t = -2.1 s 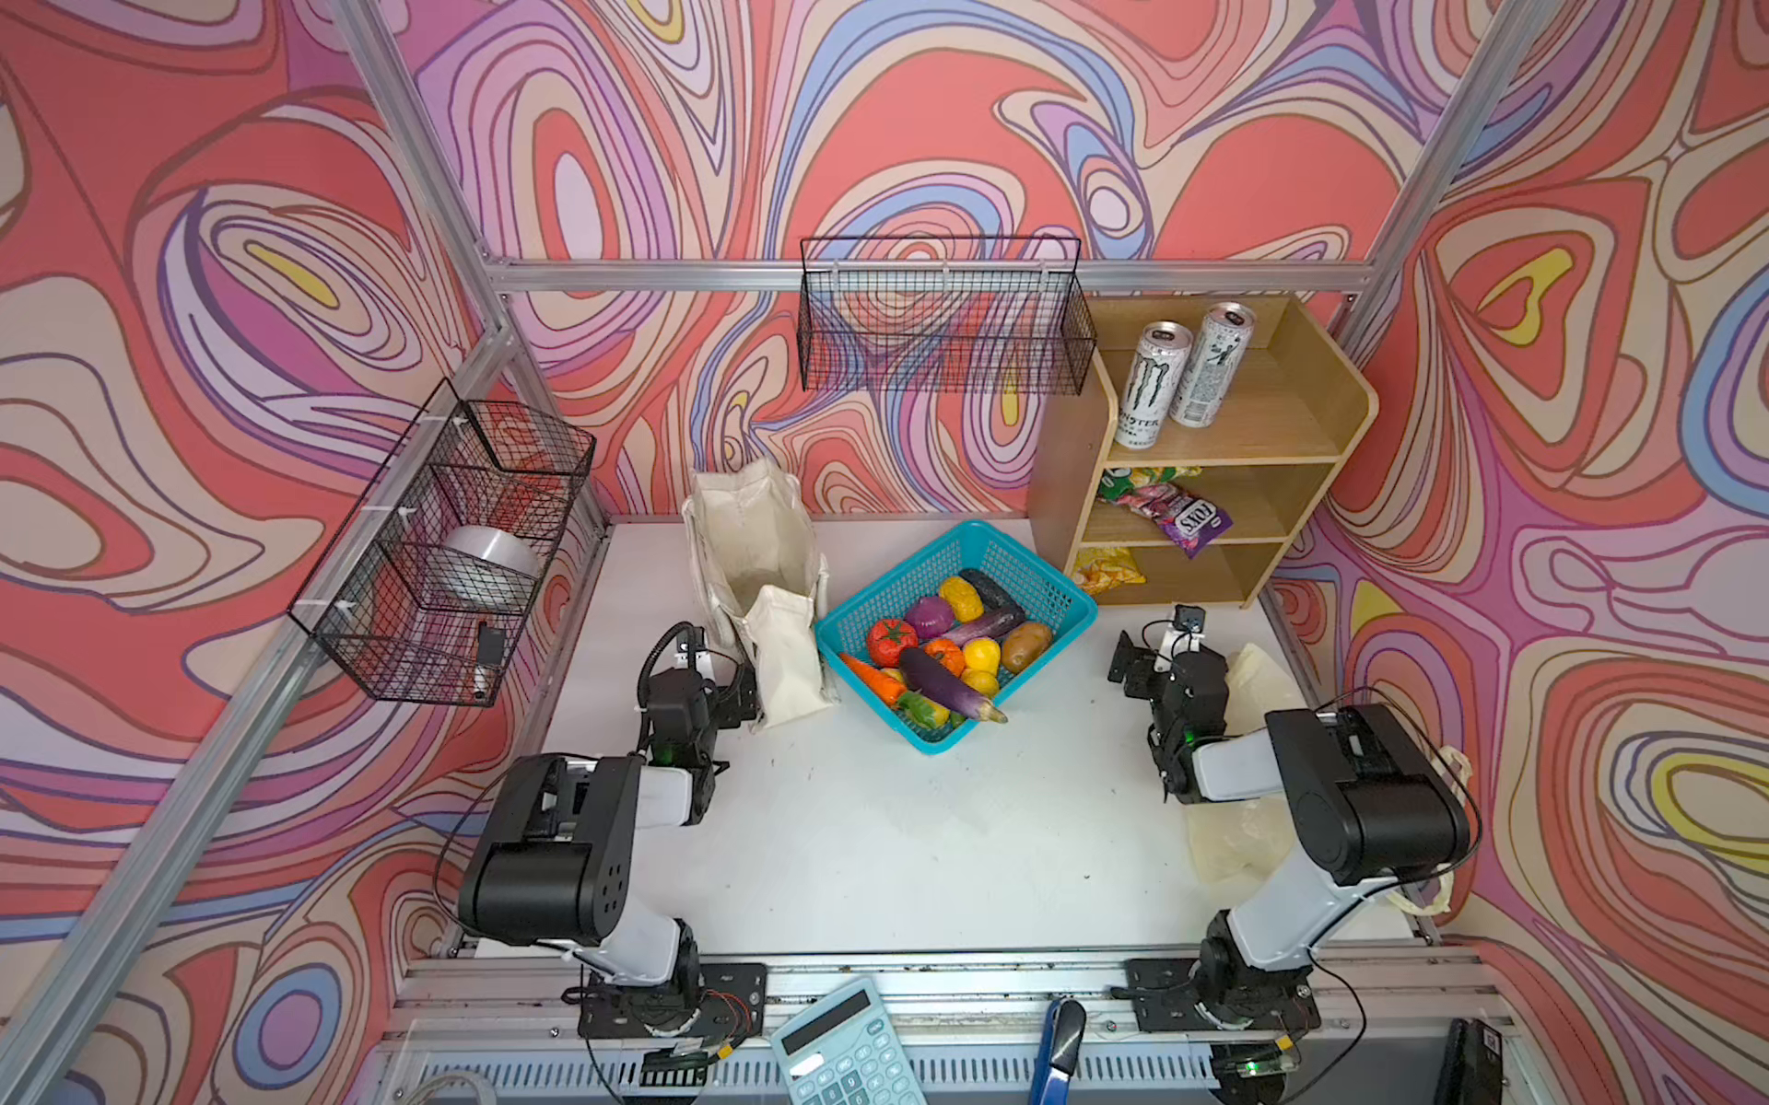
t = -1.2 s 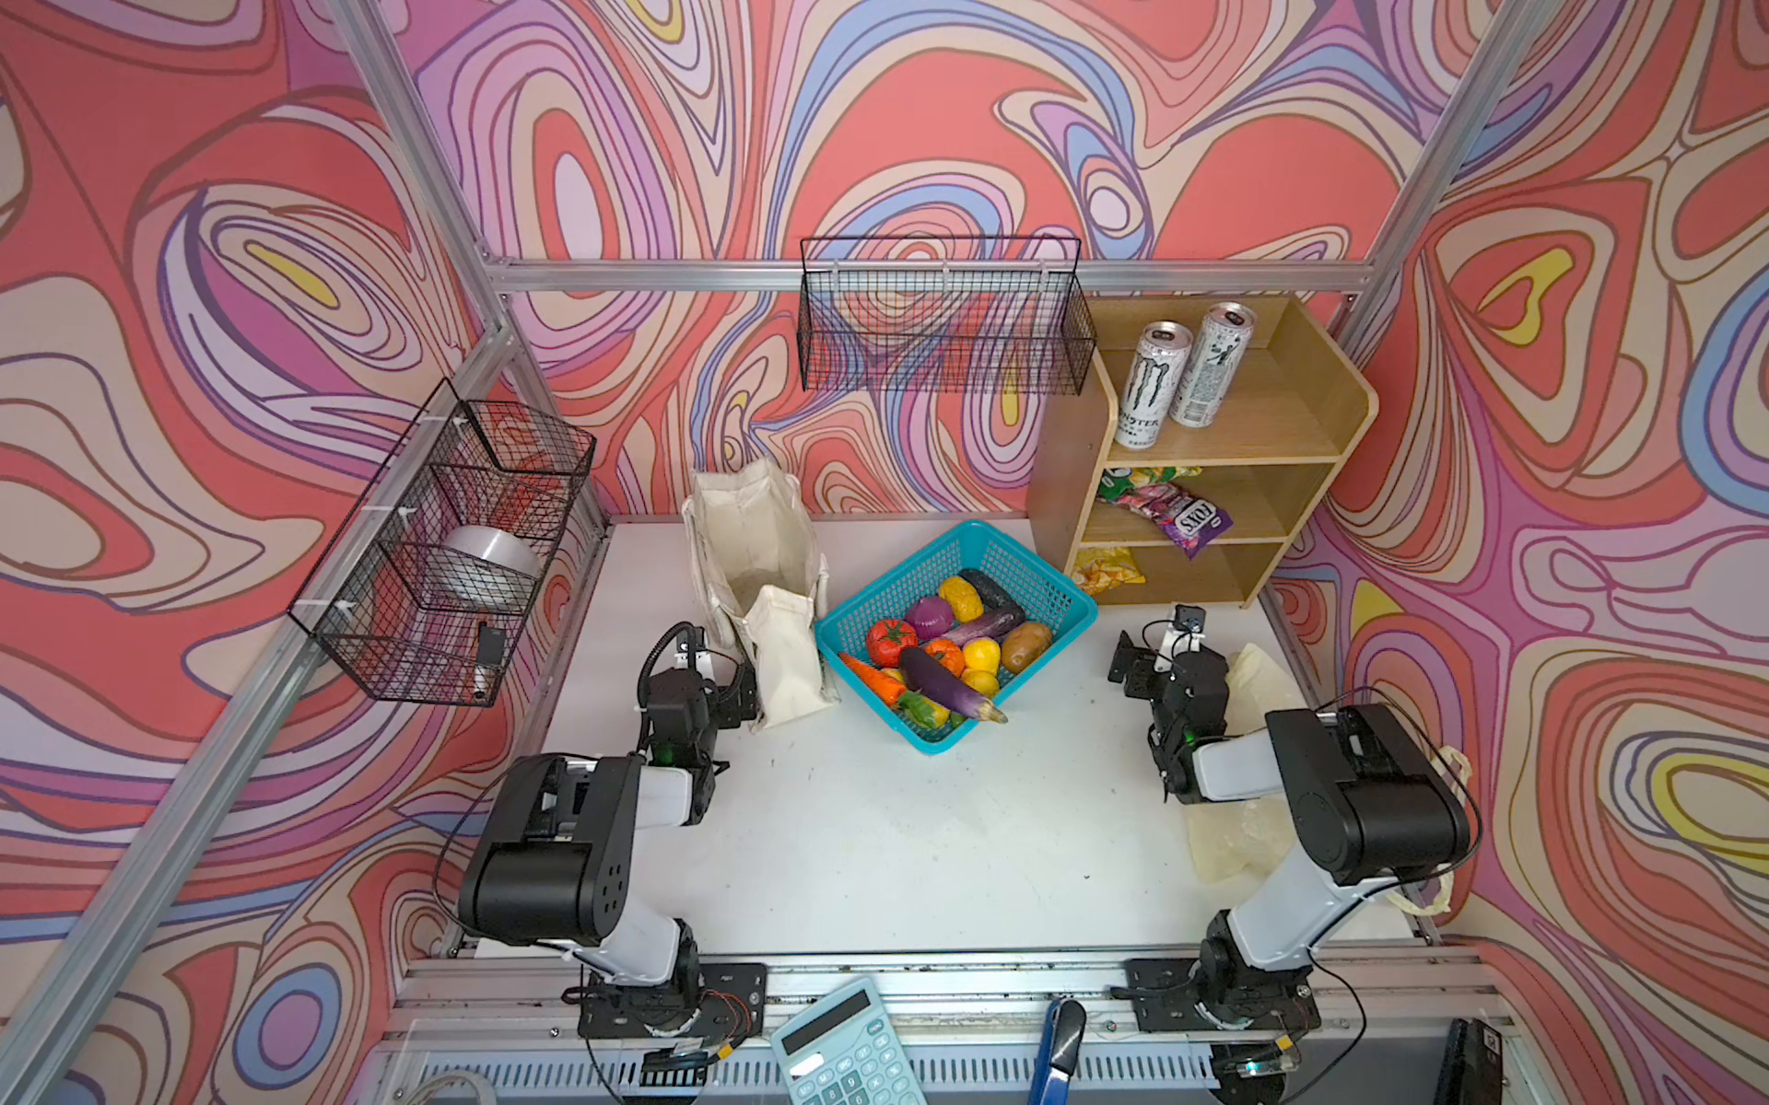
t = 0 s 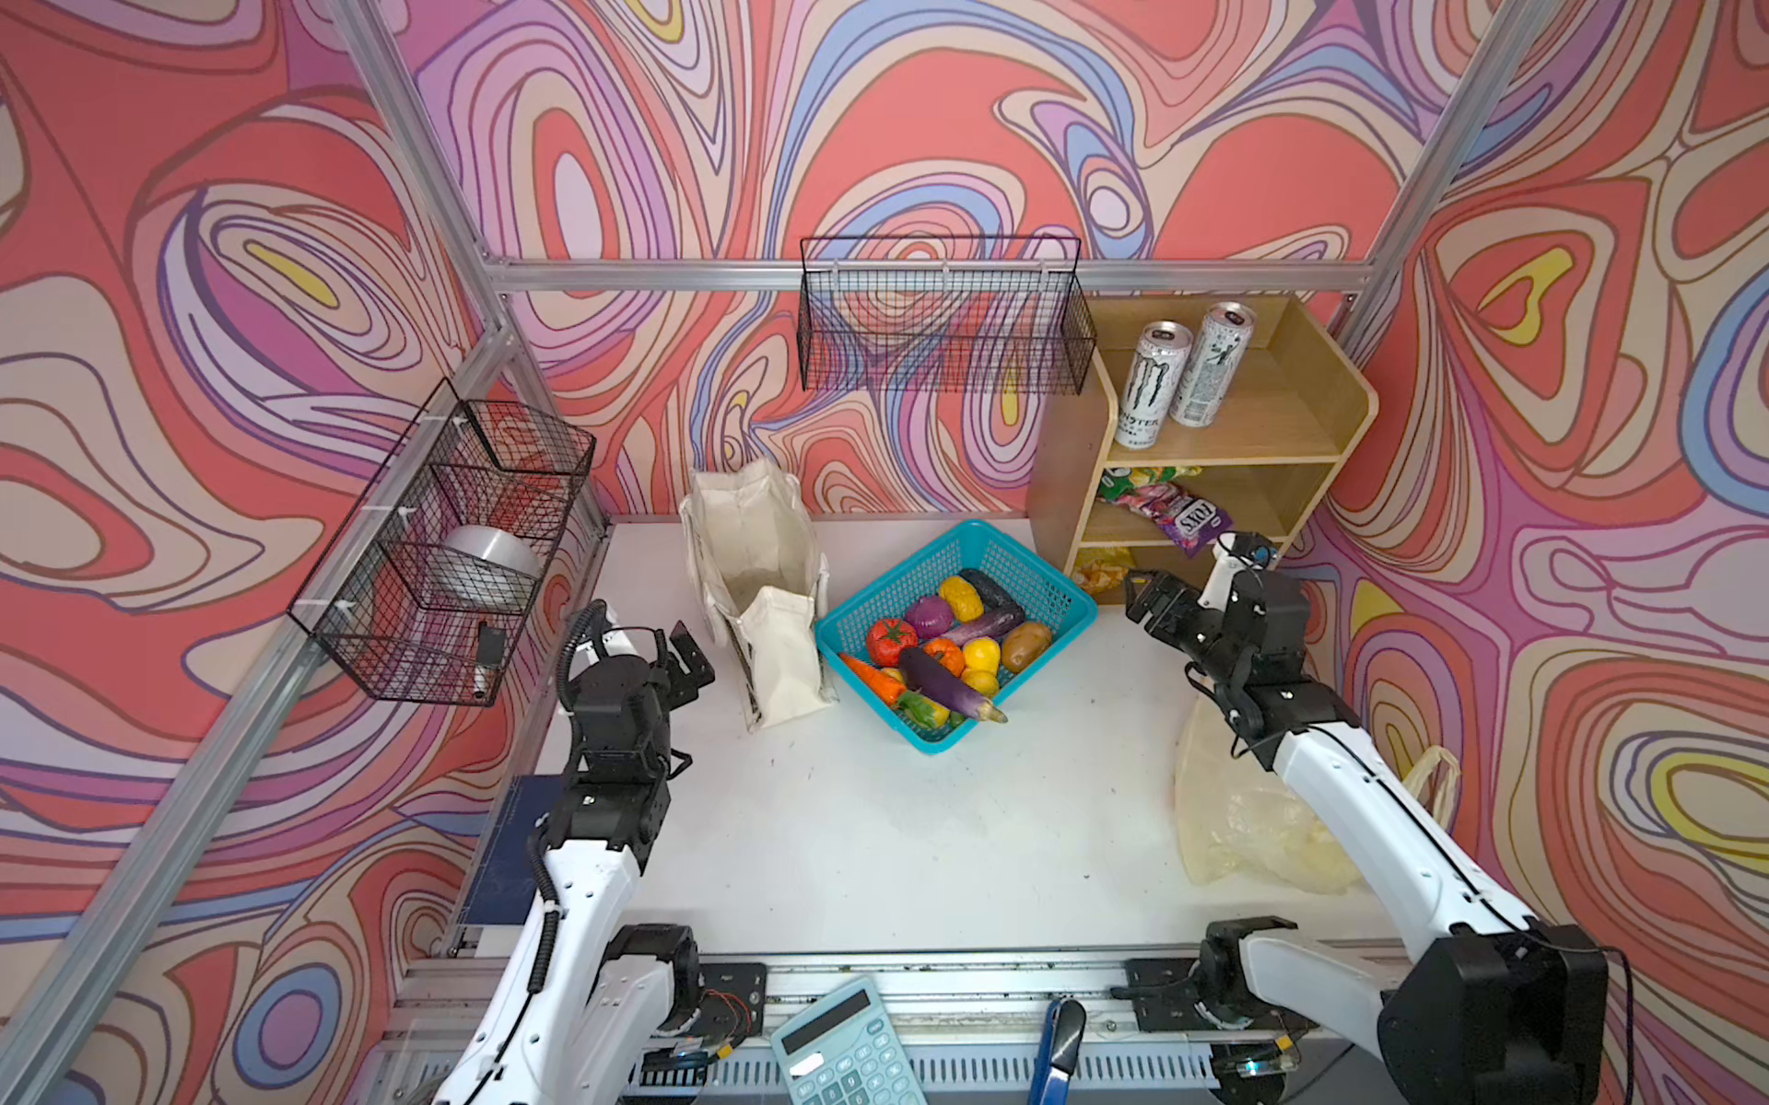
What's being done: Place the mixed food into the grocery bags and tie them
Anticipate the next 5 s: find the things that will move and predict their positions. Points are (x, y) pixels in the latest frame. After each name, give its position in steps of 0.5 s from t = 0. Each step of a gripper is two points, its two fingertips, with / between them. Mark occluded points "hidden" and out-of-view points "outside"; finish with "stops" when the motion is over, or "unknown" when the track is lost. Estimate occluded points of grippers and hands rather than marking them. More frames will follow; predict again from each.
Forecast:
cream canvas tote bag: (760, 588) (756, 588) (743, 588) (730, 588) (730, 588) (730, 588) (730, 588) (730, 588) (748, 633) (771, 670) (784, 657)
teal basket of vegetables: (954, 633) (945, 630) (921, 620) (890, 605) (890, 605) (902, 594) (935, 569) (950, 564) stops
long purple eggplant: (948, 685) (944, 681) (934, 669) (920, 649) (922, 649) (939, 638) (972, 611) (983, 603) (984, 602) (984, 602) hidden
robot's left gripper: (606, 658)/(680, 625) (637, 651)/(710, 622) (658, 654)/(729, 630) (667, 654)/(737, 631) (672, 629)/(741, 605) (668, 625)/(739, 600) (672, 592)/(744, 568) (739, 526)/(812, 520) (791, 584)/(794, 584) (803, 624)/(853, 621) (683, 585)/(751, 571)
robot's right gripper: (1127, 575)/(1175, 600) (1024, 649)/(1070, 674) (971, 600)/(1015, 624) (954, 572)/(1004, 585) (864, 729)/(921, 699) (902, 691)/(959, 667) (955, 652)/(1014, 637) (962, 636)/(1022, 632) (978, 641)/(1037, 641) (952, 624)/(1003, 624) (861, 605)/(912, 600)

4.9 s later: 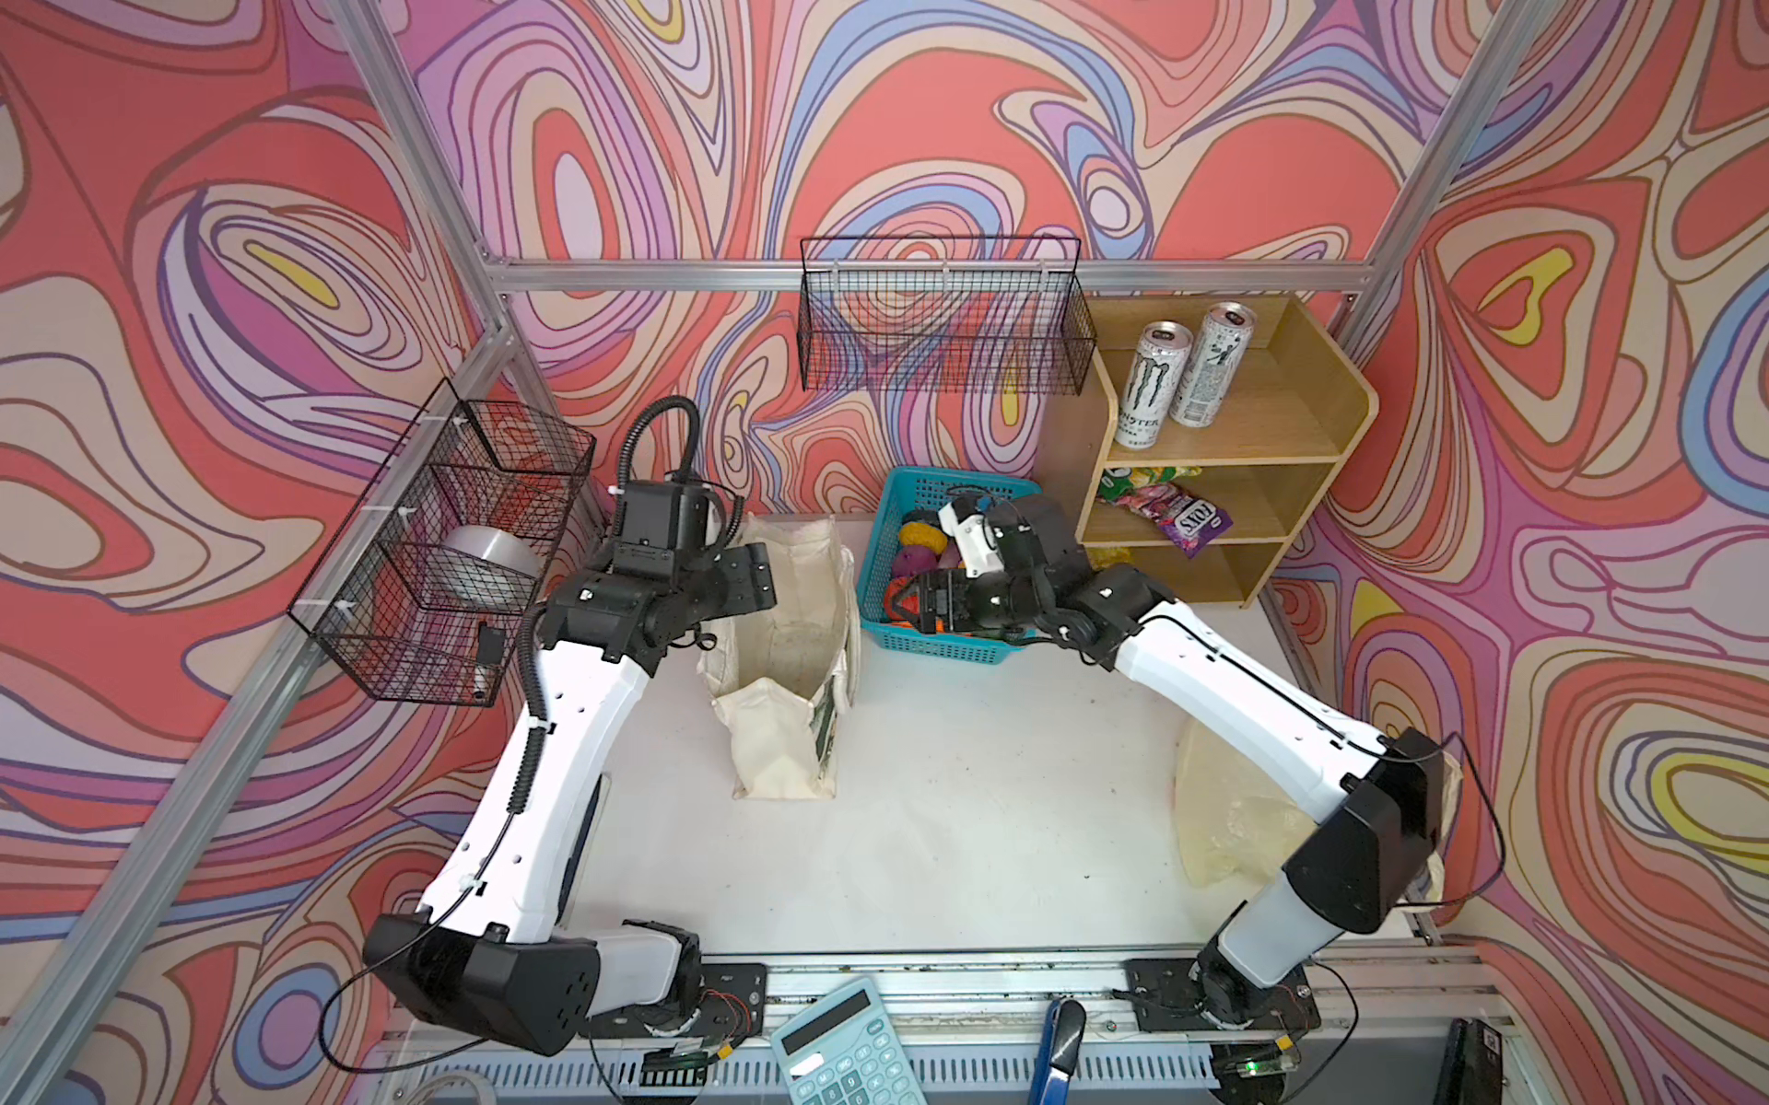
cream canvas tote bag: (782, 657) (791, 657) (815, 671) stops
purple snack packet: (1177, 514) (1177, 514) (1177, 514) (1177, 514) (1177, 514) (1174, 512) (1171, 524) (1093, 559) (887, 590) (837, 643) (832, 666)
robot's left gripper: (703, 582)/(770, 570) (714, 630)/(755, 623) (753, 652)/(756, 652) stops
robot's right gripper: (892, 603)/(941, 601) (836, 620)/(875, 616) (878, 613)/(914, 610) (1091, 541)/(1132, 565) (1166, 536)/(1186, 580) (1167, 514)/(1176, 542) (1181, 544)/(1182, 546) (1141, 564)/(1142, 566) (885, 585)/(887, 585) (848, 613)/(889, 608) (1137, 548)/(1163, 580)

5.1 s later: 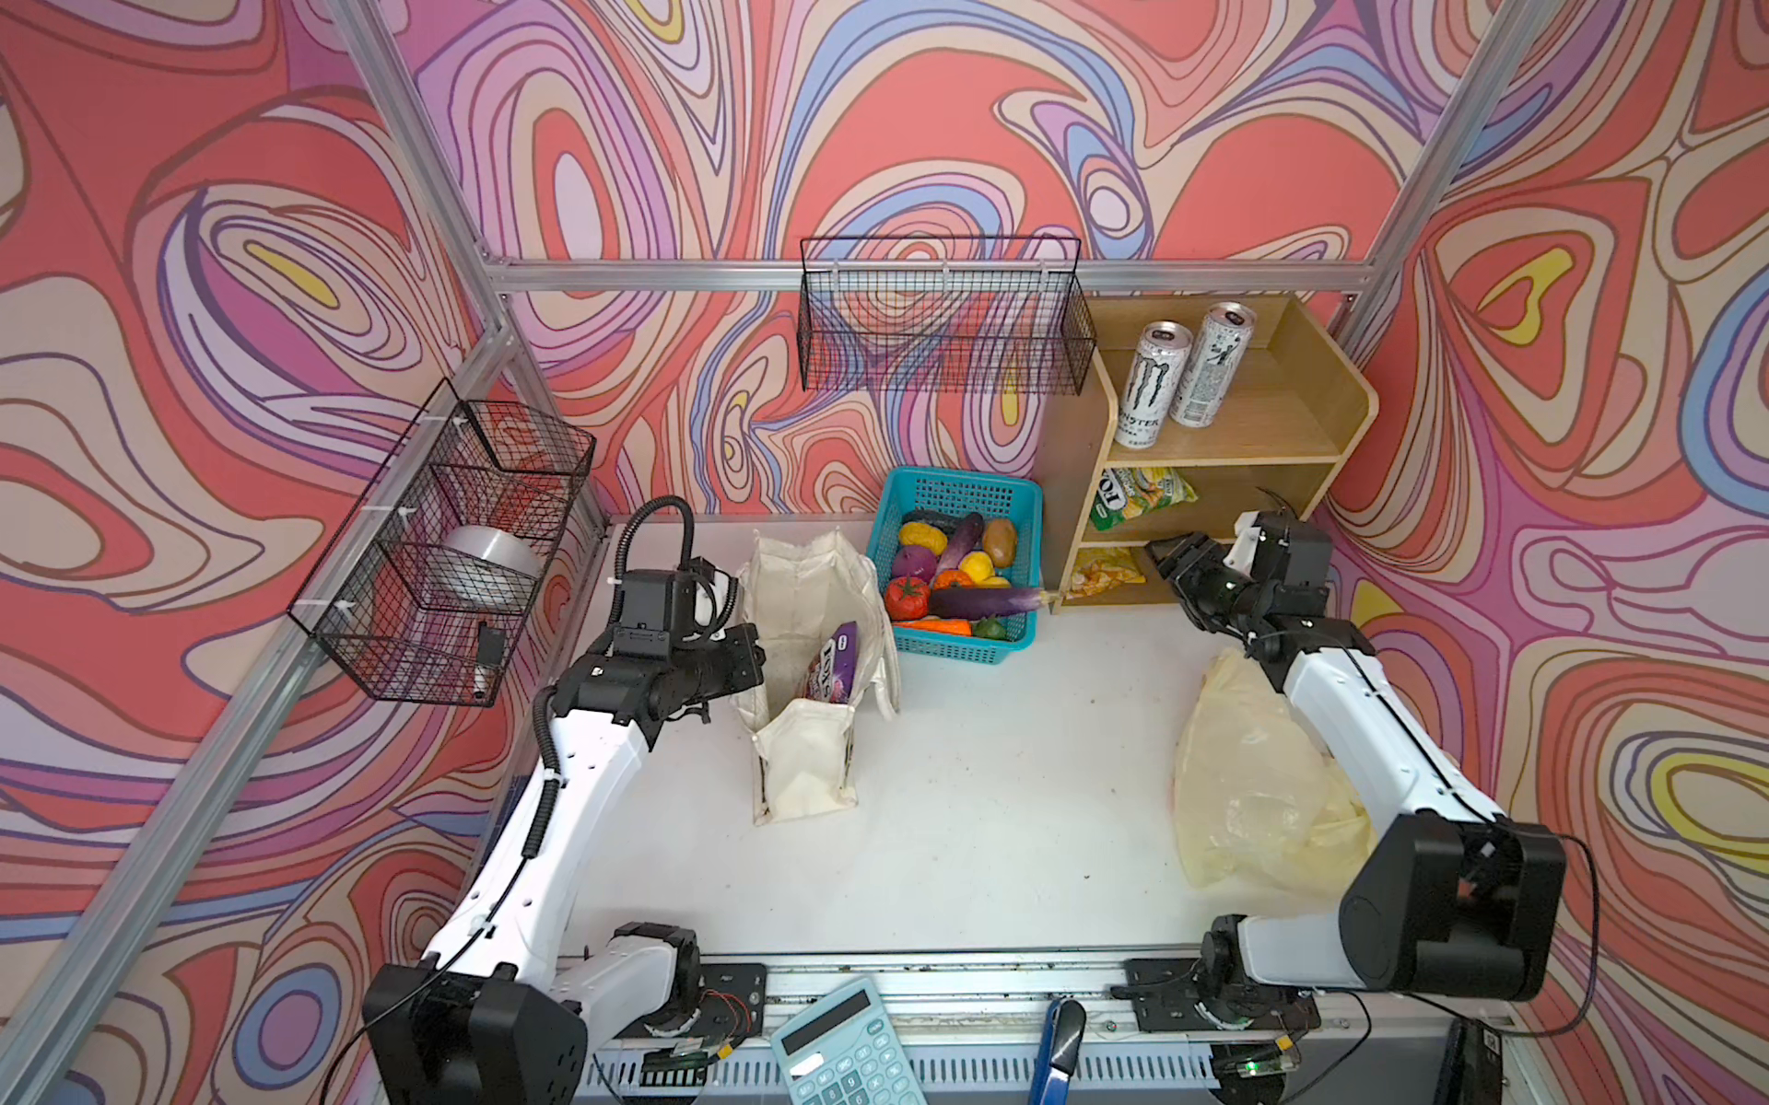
cream canvas tote bag: (810, 671) (810, 671) (810, 671) (810, 671) (810, 671) (810, 671) (810, 671) (810, 671) (800, 668) (785, 663) (708, 640)
purple snack packet: (832, 666) (832, 666) (832, 666) (832, 666) (832, 666) (832, 666) (834, 667) (837, 669) (831, 672) (821, 674) (746, 662)
green and yellow snack packet: (1139, 494) (1139, 494) (1139, 494) (1136, 494) (1137, 503) (1131, 538) (993, 589) (807, 665) (779, 674) (766, 666) (700, 649)
robot's left gripper: (760, 655)/(762, 654) (759, 656)/(762, 656) (759, 656)/(762, 656) (759, 656)/(762, 655) (760, 656)/(762, 655) (761, 656)/(763, 655) (762, 656)/(764, 655) (759, 656)/(761, 655) (756, 656)/(758, 655) (708, 628)/(711, 627) (633, 600)/(640, 598)
robot's right gripper: (1146, 545)/(1169, 579) (1140, 517)/(1152, 539) (1133, 502)/(1143, 526) (1130, 493)/(1136, 510) (1136, 512)/(1137, 515) (1172, 527)/(1173, 530) (958, 536)/(960, 537) (823, 618)/(855, 616) (882, 579)/(927, 574) (852, 626)/(854, 626) (759, 621)/(761, 622)

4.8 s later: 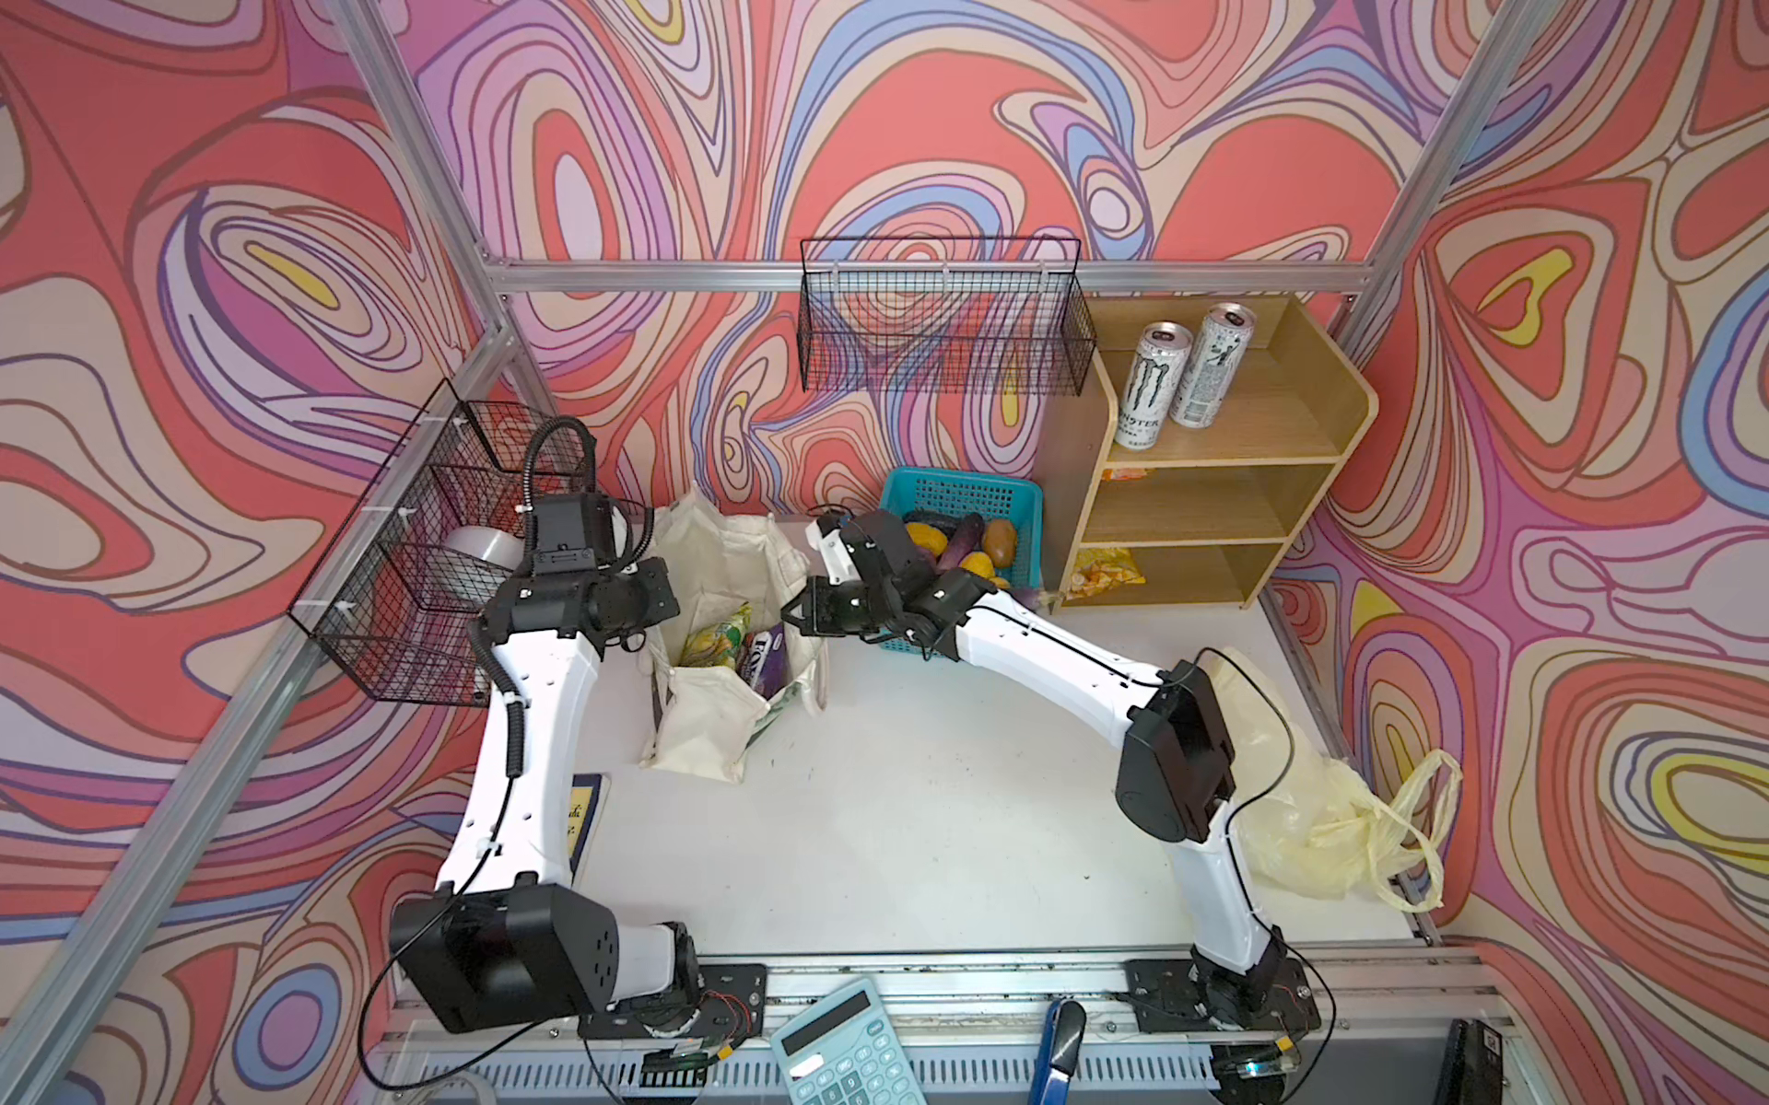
cream canvas tote bag: (727, 633) (680, 652) stops
pale yellow plastic bag: (1291, 793) (1291, 793) (1291, 793) (1291, 793) (1291, 793) (1280, 782) (1152, 751) (1014, 738) stops
purple snack packet: (766, 660) (716, 666) (709, 666) hidden hidden hidden hidden hidden hidden hidden hidden
green and yellow snack packet: (713, 644) (680, 657) (678, 655) hidden hidden hidden hidden (683, 652) stops
robot's left gripper: (651, 595)/(654, 594) (598, 590)/(665, 568) (616, 561)/(687, 529) (713, 595)/(780, 576) (835, 632)/(903, 632) (840, 638)/(907, 637) (835, 648)/(902, 647) (838, 667)/(904, 666) (842, 696)/(905, 692) (848, 684)/(912, 681) (850, 680)/(914, 677)
robot's right gripper: (783, 612)/(786, 612) (737, 619)/(763, 625) (719, 583)/(746, 588) (957, 549)/(998, 565) (1183, 624)/(1255, 665) (1215, 671)/(1250, 690) (1124, 644)/(1126, 645) (926, 626)/(955, 638) (1087, 577)/(1124, 605) (1129, 695)/(1164, 729) (1118, 707)/(1137, 724)

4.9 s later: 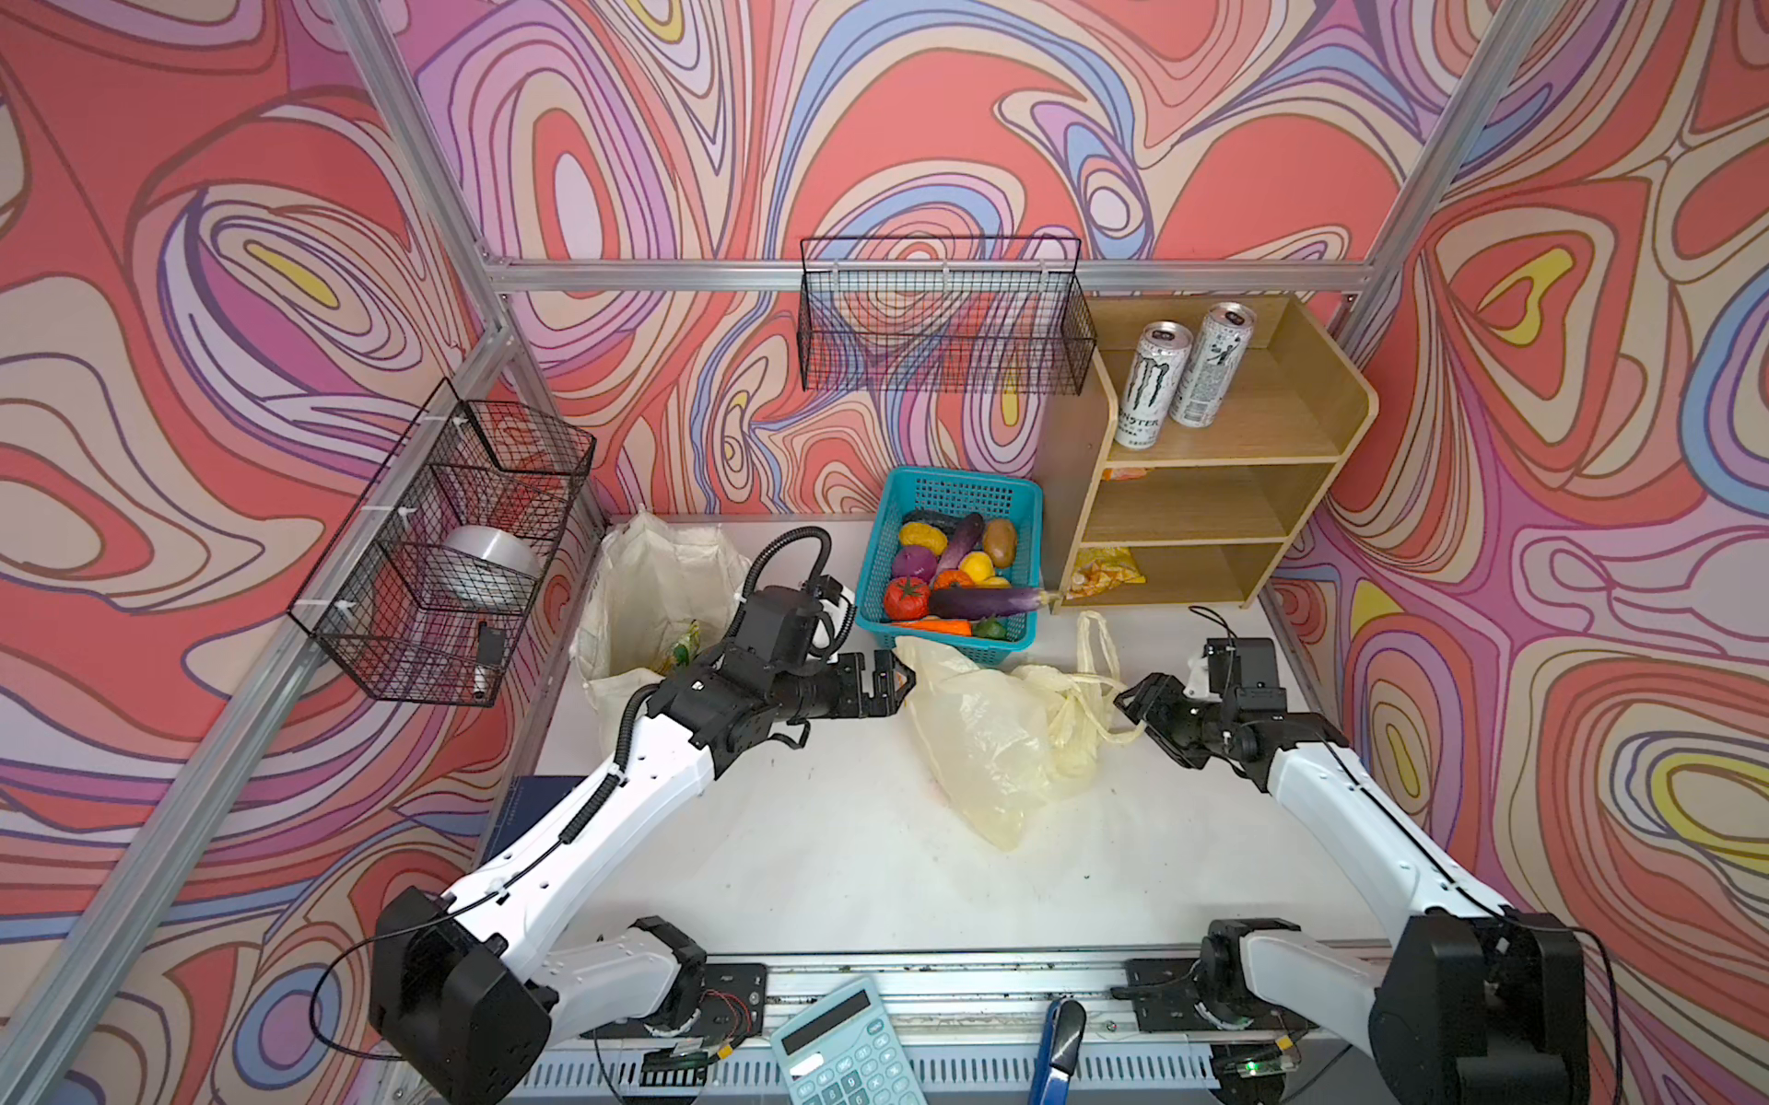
pale yellow plastic bag: (1014, 732) (1000, 718) (972, 706) (938, 702) (912, 691) (908, 697) (909, 709) (900, 710) (892, 710) stops
robot's left gripper: (850, 682)/(914, 678) (843, 638)/(911, 640) (854, 623)/(922, 627) (918, 674)/(984, 685) (928, 659)/(990, 660) (951, 632)/(953, 632) (890, 625)/(892, 625) (890, 624)/(891, 624) (894, 626)/(895, 626) (887, 615)/(899, 618) (857, 635)/(900, 633)
robot's right gripper: (1117, 700)/(1147, 728) (1096, 623)/(1098, 625) (995, 564)/(996, 565) (945, 532)/(946, 533) (928, 528)/(929, 529) (927, 529)/(928, 530) (989, 499)/(1023, 513) (920, 622)/(949, 613) (922, 667)/(950, 655) (904, 686)/(906, 685) (896, 682)/(897, 681)

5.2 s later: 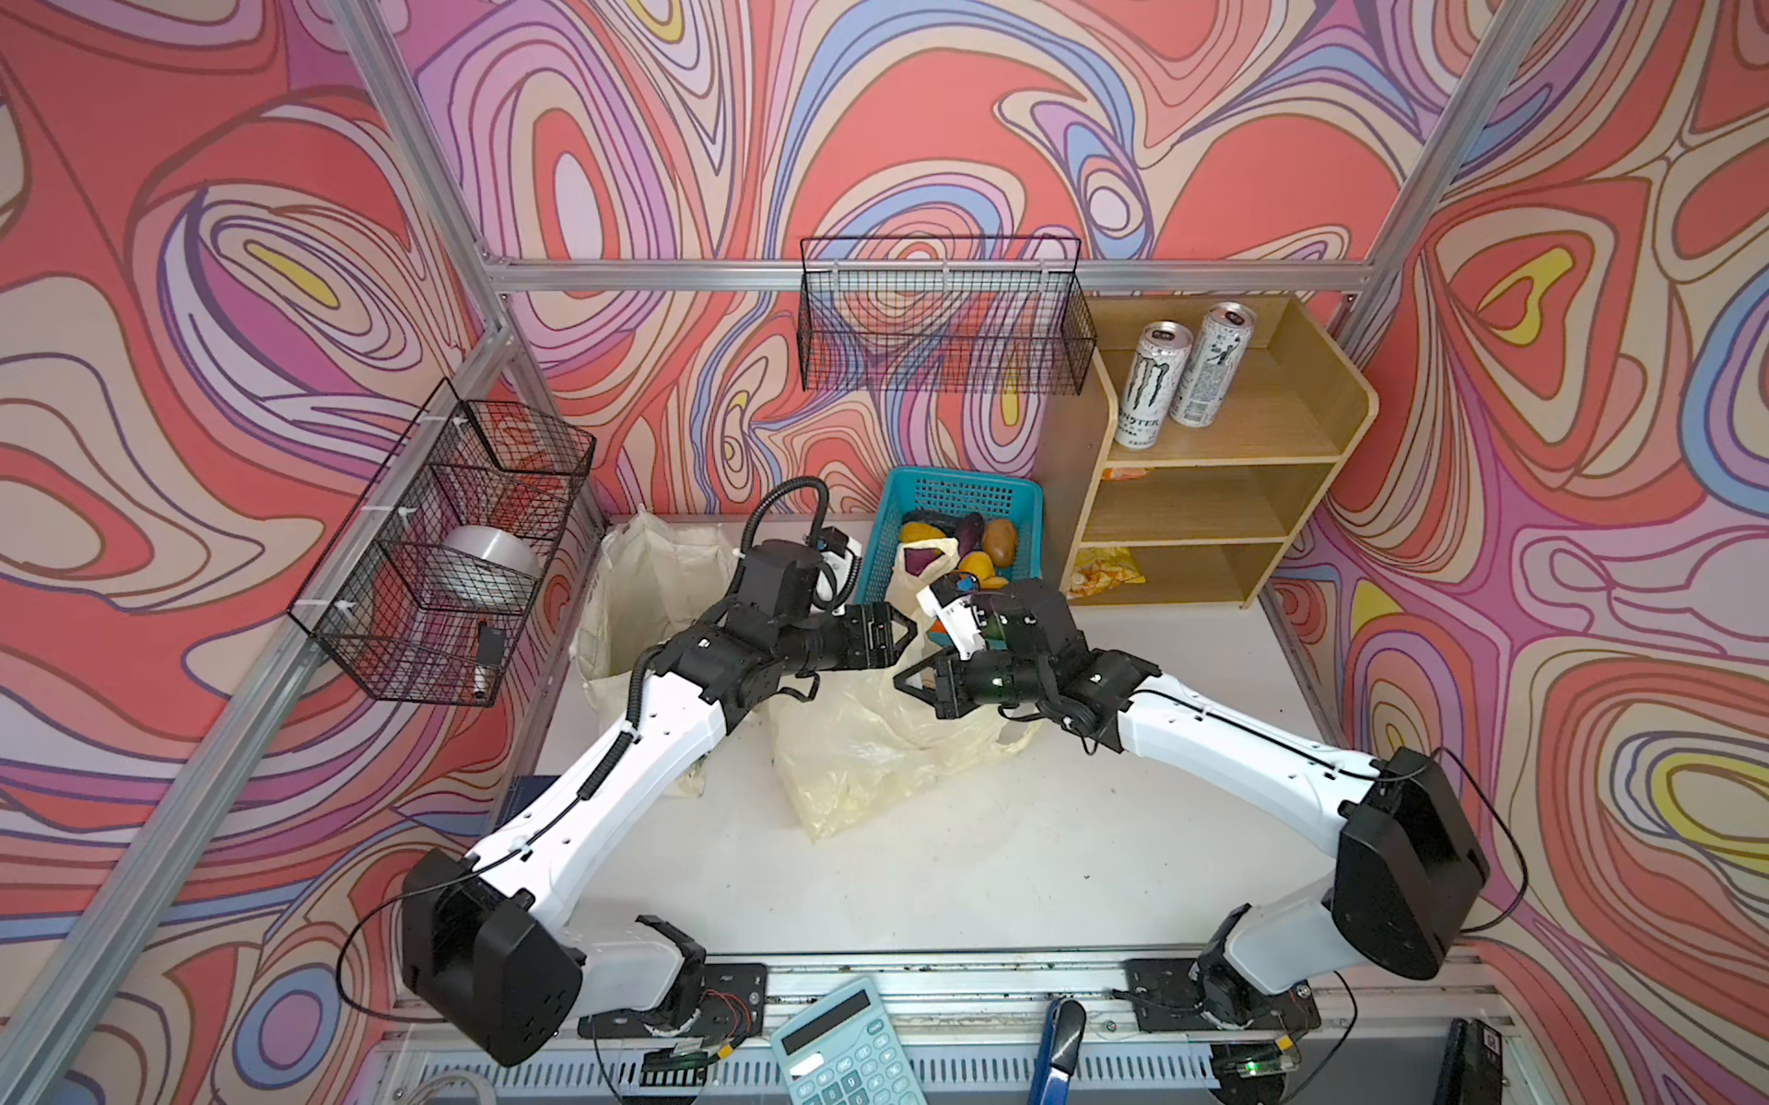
long purple eggplant: hidden hidden hidden (984, 602) (984, 602) (984, 602) (984, 602) (984, 602) (984, 602) (992, 592) (1039, 533)
robot's left gripper: (869, 632)/(915, 629) (890, 637)/(936, 634) (907, 638)/(909, 638) (882, 627)/(902, 630) (933, 672)/(986, 695) (923, 676)/(973, 705) (922, 679)/(924, 680) (883, 681)/(884, 682) (898, 679)/(899, 680) (892, 679)/(893, 680) (867, 664)/(869, 665)
robot's right gripper: (894, 682)/(896, 682) (893, 678)/(895, 677) (895, 691)/(922, 679) (966, 640)/(1001, 636) (1044, 625)/(1082, 640) (1071, 622)/(1107, 642) (1038, 612)/(1072, 637) (1022, 583)/(1044, 604) (1001, 564)/(1022, 583) (1002, 575)/(1008, 580) (1082, 540)/(1091, 544)

